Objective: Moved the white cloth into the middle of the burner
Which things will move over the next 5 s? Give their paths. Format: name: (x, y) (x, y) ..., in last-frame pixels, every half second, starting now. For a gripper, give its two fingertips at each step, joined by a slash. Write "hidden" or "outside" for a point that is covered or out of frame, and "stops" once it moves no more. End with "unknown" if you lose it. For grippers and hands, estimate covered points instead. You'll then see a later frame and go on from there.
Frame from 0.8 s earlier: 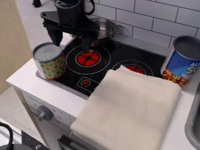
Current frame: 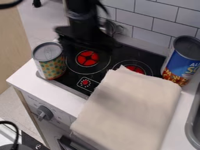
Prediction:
folded white cloth: (128, 111) (128, 111) (128, 111) (129, 111) (129, 111) (122, 105) (107, 97) (99, 93) (95, 84) (98, 81) (109, 80)
black robot gripper: (69, 58)/(99, 65) (98, 80)/(128, 88) (112, 97)/(137, 104) (122, 110)/(139, 116) (127, 109)/(137, 113) (122, 102)/(129, 104) (109, 92)/(115, 95) (101, 87)/(107, 90) (99, 79)/(104, 81) (101, 75)/(107, 77) (112, 74)/(118, 77)

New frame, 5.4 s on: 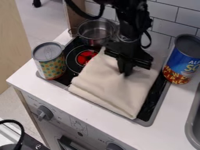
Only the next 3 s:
folded white cloth: (118, 79) (125, 73) (127, 67) (122, 66) stops
black robot gripper: (121, 73)/(127, 76) (127, 68)/(133, 71) (128, 62)/(135, 65) (116, 55)/(131, 58) (106, 47)/(133, 53) (107, 58)/(136, 67) (107, 65)/(138, 75)

